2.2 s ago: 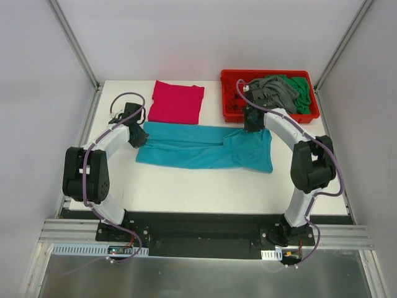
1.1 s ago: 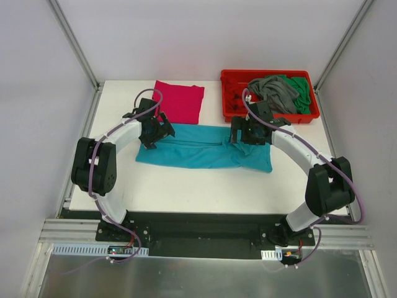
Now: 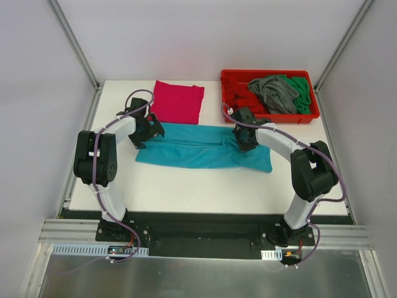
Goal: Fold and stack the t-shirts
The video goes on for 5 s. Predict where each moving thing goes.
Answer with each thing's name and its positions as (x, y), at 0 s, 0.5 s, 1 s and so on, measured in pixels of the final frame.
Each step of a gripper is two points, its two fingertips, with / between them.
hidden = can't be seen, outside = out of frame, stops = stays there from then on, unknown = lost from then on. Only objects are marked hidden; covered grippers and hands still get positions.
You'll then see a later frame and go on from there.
teal t-shirt: (205, 147) (205, 147) (204, 147) (204, 148) (200, 152) (184, 165) (174, 166) (175, 165) (176, 164) stops
robot's left gripper: (146, 146)/(163, 136) (146, 147)/(163, 137) (144, 149)/(161, 139) (151, 135)/(168, 124) (147, 155)/(165, 145) (140, 181)/(157, 169) (137, 187)/(154, 174) (135, 189)/(153, 176) (139, 181)/(156, 168) (117, 183)/(132, 167) (118, 191)/(127, 181)
robot's right gripper: (245, 150)/(246, 150) (248, 132)/(249, 131) (242, 134)/(261, 126) (237, 145)/(256, 148) (229, 144)/(248, 147) (207, 146)/(224, 142) (192, 137)/(208, 133) (205, 131)/(220, 126) (207, 131)/(222, 125) (191, 140)/(206, 128) (141, 211)/(144, 191)

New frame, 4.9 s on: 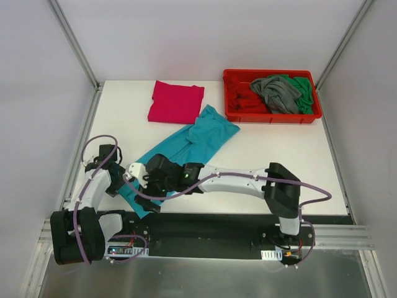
teal t-shirt: (177, 161) (177, 161) (179, 161) (181, 160) (187, 153) (192, 151) (196, 148) (197, 146) stops
robot's left gripper: (117, 192)/(126, 181) (121, 186)/(126, 179) (126, 181)/(129, 177) (130, 179)/(130, 179) (137, 173)/(137, 173) (151, 154)/(151, 153) (167, 140)/(167, 139) (177, 134)/(178, 133) (182, 131)/(182, 131) (181, 133)/(189, 129) (168, 127)/(187, 120)
robot's right gripper: (145, 208)/(150, 187) (145, 212)/(144, 199) (142, 212)/(140, 204) (141, 209)/(141, 208) (155, 190)/(155, 190) (162, 178)/(162, 178) (180, 164)/(180, 164) (190, 156)/(191, 156) (197, 154)/(197, 154) (202, 151)/(205, 150) (205, 147)/(222, 142)

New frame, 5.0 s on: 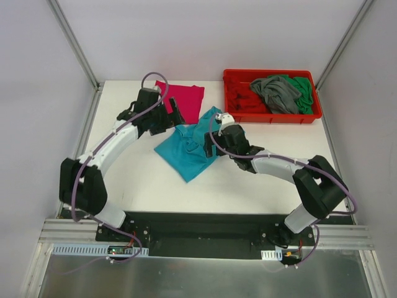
teal t-shirt: (198, 144) (198, 144) (199, 144) (199, 144) (198, 145) (196, 146) (196, 147) (192, 151) (181, 163) (162, 185) (165, 183)
robot's left gripper: (166, 129)/(185, 122) (169, 147)/(170, 147) (176, 152)/(177, 152) (175, 154)/(176, 154) (174, 157)/(175, 157) (149, 159)/(165, 148) (151, 163)/(161, 154) (160, 157)/(160, 157) (141, 161)/(142, 160) (135, 154)/(136, 153) (156, 151)/(157, 151)
robot's right gripper: (204, 148)/(221, 142) (186, 152)/(198, 137) (191, 155)/(202, 140) (201, 142)/(216, 130) (213, 131)/(231, 124) (183, 181)/(190, 160) (179, 188)/(184, 169) (182, 185)/(183, 179) (165, 202)/(165, 202) (161, 191)/(161, 191) (175, 192)/(175, 191)

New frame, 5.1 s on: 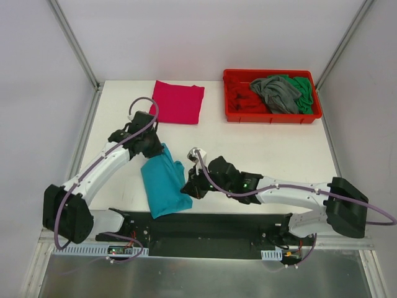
teal t-shirt: (166, 183) (169, 186) (171, 185) (172, 185) (180, 183) (191, 171) (196, 167) (196, 167) (196, 167) (198, 165) (202, 163)
robot's left gripper: (162, 151)/(162, 151) (170, 158)/(183, 155) (160, 154)/(181, 149) (154, 183)/(173, 178) (166, 187)/(183, 182) (184, 178)/(199, 172) (180, 164)/(199, 161) (170, 156)/(188, 154) (171, 158)/(184, 155) (176, 159)/(186, 157) (184, 170)/(192, 168)
robot's right gripper: (180, 191)/(181, 190) (189, 200)/(197, 197) (185, 187)/(202, 178) (167, 166)/(182, 164) (167, 158)/(181, 160) (173, 144)/(187, 145) (215, 130)/(234, 133) (211, 172)/(229, 175) (208, 177)/(222, 180) (216, 176)/(223, 177) (222, 163)/(227, 163)

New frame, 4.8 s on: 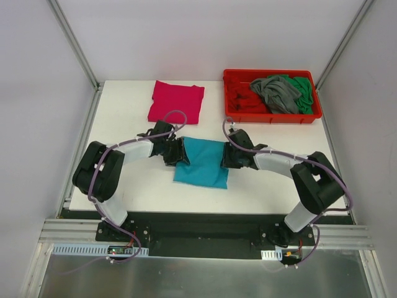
teal t-shirt: (202, 163) (202, 164) (201, 164) (201, 164) (201, 164) (203, 164) (194, 154) (189, 137) (194, 114) (195, 91) (198, 79)
robot's left gripper: (180, 167)/(188, 165) (177, 172)/(190, 168) (175, 171)/(188, 167) (168, 164)/(188, 159) (174, 166)/(187, 163) (185, 165)/(187, 165) (177, 152)/(178, 153) (175, 122)/(176, 122) (182, 97)/(183, 98) (183, 75)/(184, 75) (193, 74)/(194, 74)
robot's right gripper: (222, 165)/(226, 166) (230, 163)/(238, 163) (247, 153)/(266, 154) (258, 155)/(280, 159) (262, 155)/(284, 159) (268, 156)/(291, 162) (275, 155)/(298, 163) (280, 155)/(303, 164) stops

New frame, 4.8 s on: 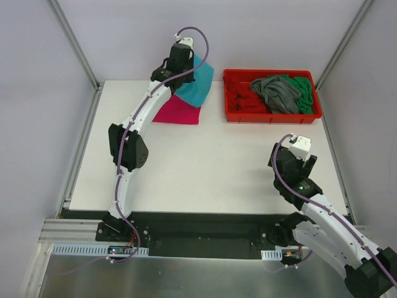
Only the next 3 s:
teal t-shirt: (194, 79) (197, 84) (189, 95) (181, 97) (179, 98) stops
robot's left gripper: (189, 74)/(190, 74) (194, 75)/(195, 75) (179, 85)/(180, 85) (171, 94)/(172, 94) (165, 91)/(168, 92) (144, 89)/(162, 93) (143, 89)/(165, 86)

